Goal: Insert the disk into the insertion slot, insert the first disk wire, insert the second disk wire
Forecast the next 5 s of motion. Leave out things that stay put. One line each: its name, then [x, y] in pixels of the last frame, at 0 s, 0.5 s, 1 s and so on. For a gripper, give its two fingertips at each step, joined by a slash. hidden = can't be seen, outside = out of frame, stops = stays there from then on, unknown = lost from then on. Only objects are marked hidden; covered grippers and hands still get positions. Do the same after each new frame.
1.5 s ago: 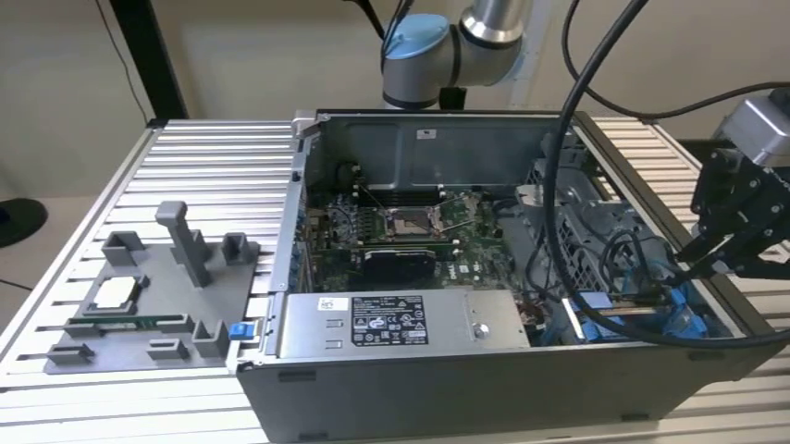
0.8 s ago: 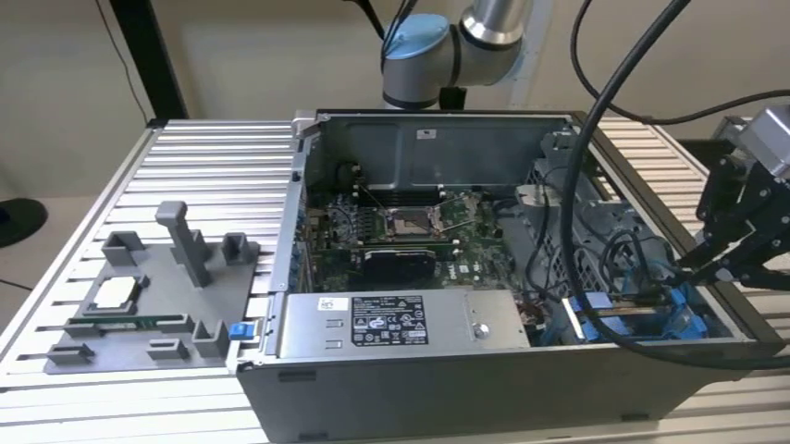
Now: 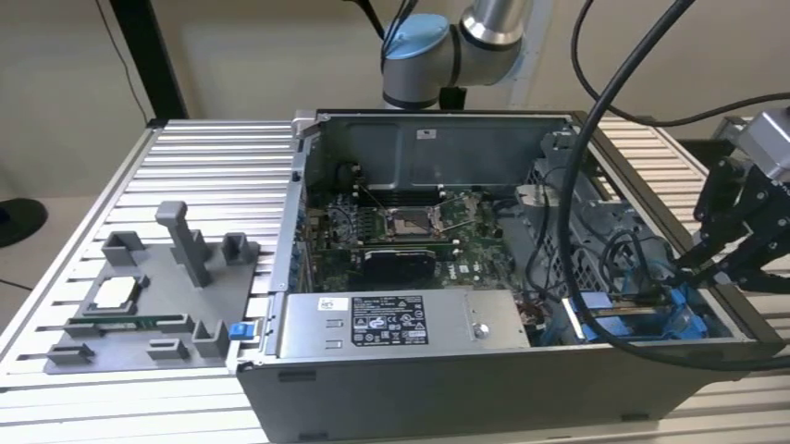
black disk cable: [620, 247] [620, 246] [620, 245] [620, 244] [620, 243] [619, 243] [619, 242] [618, 241] [616, 238] [614, 234] [611, 230]
gripper: [689, 273]/[689, 273] [677, 231]/[722, 311] [677, 230]/[719, 310] [677, 225]/[715, 305] [677, 222]/[711, 302] [677, 220]/[710, 300] [683, 263]/[683, 263] [684, 261]/[684, 261] [686, 250]/[686, 250] [678, 239]/[678, 239] [674, 231]/[674, 231]

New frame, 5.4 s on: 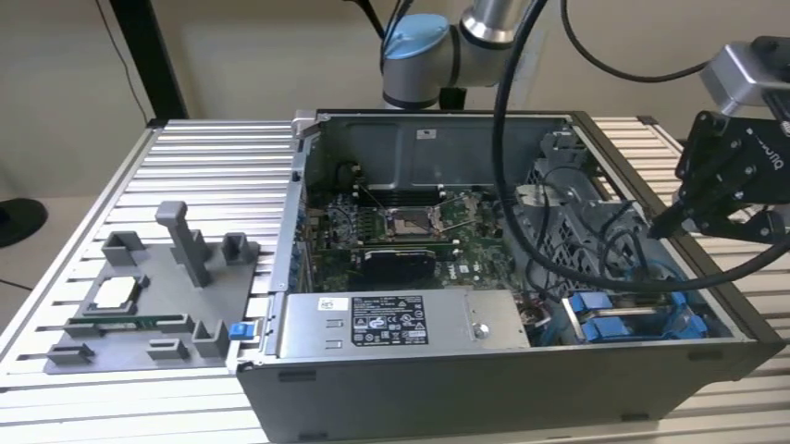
black disk cable: [606, 227] [600, 223] [595, 222] [596, 226] [598, 230] [600, 236] [602, 237] [604, 239] stops
gripper: [664, 228]/[664, 228] [646, 228]/[646, 228] [636, 232]/[636, 232] [634, 238]/[634, 238] [634, 246]/[634, 246] [637, 256]/[637, 256] [649, 263]/[649, 263] [659, 264]/[659, 264] [657, 265]/[657, 265] [647, 267]/[647, 267] [645, 270]/[645, 270]

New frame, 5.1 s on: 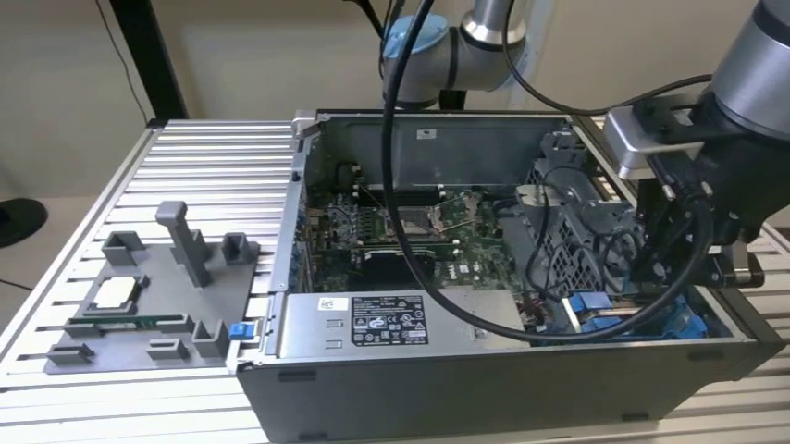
gripper: [644, 270]/[644, 270] [639, 274]/[639, 274] [636, 277]/[636, 277] [638, 283]/[638, 283] stops

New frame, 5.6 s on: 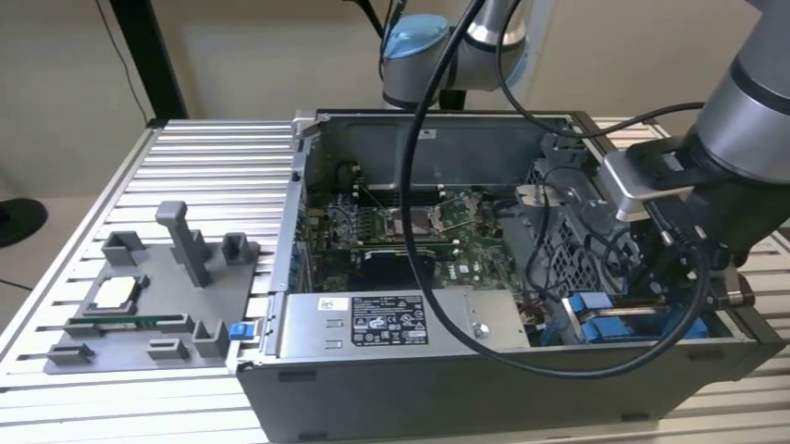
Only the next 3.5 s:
gripper: [640, 286]/[640, 286] [639, 287]/[639, 287] [638, 287]/[638, 287] [637, 288]/[637, 288] [636, 291]/[636, 291] [626, 240]/[670, 319] [636, 224]/[684, 304] [644, 211]/[695, 292]

